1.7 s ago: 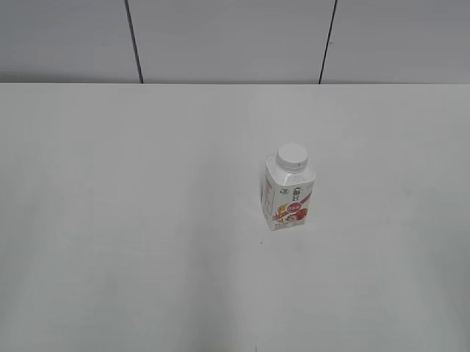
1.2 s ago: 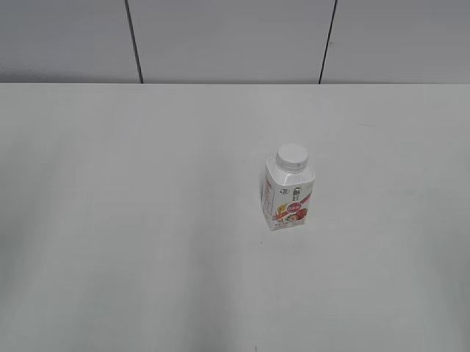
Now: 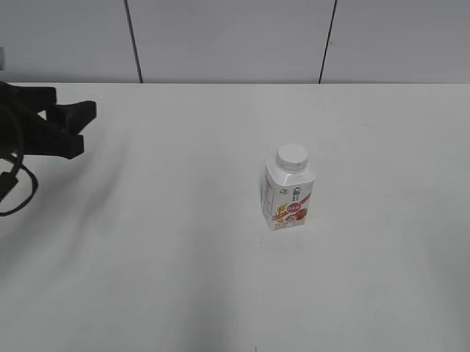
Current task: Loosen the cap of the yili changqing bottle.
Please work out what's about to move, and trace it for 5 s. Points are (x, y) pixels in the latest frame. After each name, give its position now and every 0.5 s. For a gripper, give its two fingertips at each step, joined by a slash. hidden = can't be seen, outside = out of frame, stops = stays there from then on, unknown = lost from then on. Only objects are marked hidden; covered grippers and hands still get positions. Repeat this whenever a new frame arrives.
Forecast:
white yogurt bottle: (288, 192) (288, 192) (288, 192) (288, 192) (286, 194) (282, 197) (278, 201) (246, 202) (215, 195) (197, 186) (199, 178)
white bottle cap: (292, 156) (292, 156) (292, 156) (292, 156) (291, 158) (286, 162) (282, 166) (247, 165) (216, 157) (198, 150) (198, 141)
robot's left gripper: (68, 100)/(95, 111) (161, 140)/(173, 159) (222, 173)/(231, 199) (268, 172)/(279, 199) (282, 170)/(295, 197) (284, 179)/(294, 200) (282, 187)/(289, 208) (241, 192)/(243, 211) (200, 180)/(199, 199) (194, 174)/(194, 193) (197, 165)/(197, 183)

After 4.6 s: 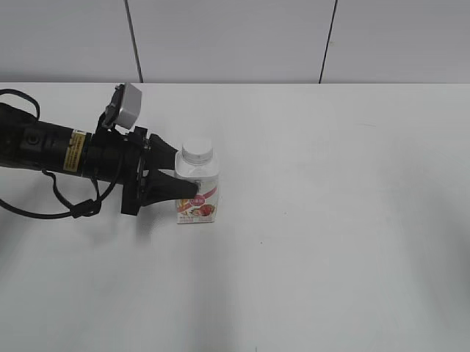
white yogurt bottle: (197, 186) (200, 176) (201, 175) (202, 176) (206, 179) (209, 182) stops
white bottle cap: (198, 149) (198, 139) (198, 138) (200, 139) (204, 142) (209, 146) stops
robot's left gripper: (194, 173)/(194, 191) (197, 165)/(198, 183) (198, 163)/(198, 182) (200, 164)/(200, 183) (202, 166)/(202, 184) (208, 169)/(209, 188) stops
robot's right gripper: outside outside (314, 90)/(336, 71) (216, 108)/(238, 92) (190, 117)/(225, 110) (186, 133)/(222, 125) (190, 142)/(225, 134) (191, 148)/(226, 141) (196, 147)/(222, 142) (203, 153)/(216, 136) (205, 152)/(209, 132)

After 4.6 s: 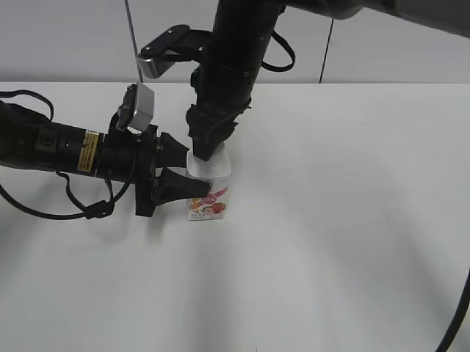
robot's right gripper: (204, 153)/(214, 136) (204, 150)/(208, 129) (190, 127)/(222, 112) (189, 124)/(229, 123) (190, 135)/(229, 132) (195, 148)/(233, 145) (198, 148)/(225, 146) (206, 155)/(216, 138) (207, 155)/(214, 136) (202, 154)/(212, 126) (190, 124)/(220, 107)

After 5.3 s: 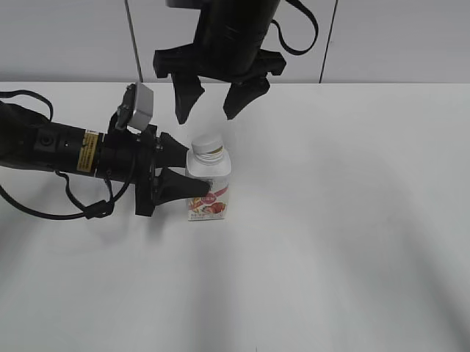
white yogurt bottle: (208, 183) (208, 183) (208, 183) (208, 184) (208, 184) (208, 184) (208, 182) (208, 181) (209, 176) (204, 160) (201, 158)
white bottle cap: (207, 144) (207, 144) (208, 144) (208, 143) (207, 142) (225, 140) (282, 139) (339, 138) (365, 156) (348, 175) (340, 183)
robot's left gripper: (205, 171)/(207, 189) (206, 171)/(207, 189) (206, 171)/(207, 189) (205, 171)/(206, 190) (205, 172)/(206, 190) (205, 172)/(206, 190) (205, 172)/(206, 190) (205, 172)/(206, 190) (206, 164)/(208, 182) (200, 147)/(207, 161) (198, 147)/(205, 162)
robot's right gripper: (184, 117)/(225, 114) (187, 134)/(227, 130) (189, 147)/(228, 141) (194, 146)/(221, 142) (198, 155)/(207, 137) (196, 135)/(202, 115) (242, 73)/(253, 54) (336, 91)/(353, 79) (349, 162)/(370, 156) (336, 174)/(358, 170) (329, 182)/(352, 181)

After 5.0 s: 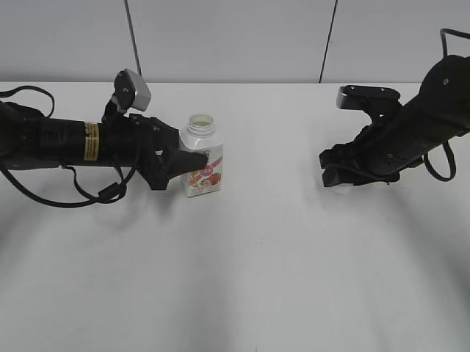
white bottle cap: (340, 184) (334, 191) (328, 197) stops
robot's left gripper: (198, 147)/(205, 162) (201, 152)/(208, 170) (187, 154)/(193, 175) (143, 142)/(149, 163) (69, 79)/(89, 93) outside/(8, 89) outside outside outside outside outside
robot's right gripper: (327, 182)/(352, 180) (322, 180)/(354, 180) (321, 185)/(354, 184) (320, 181)/(352, 180) (316, 158)/(348, 156) (338, 126)/(369, 114) (394, 74)/(431, 59) (446, 78)/outside outside outside outside

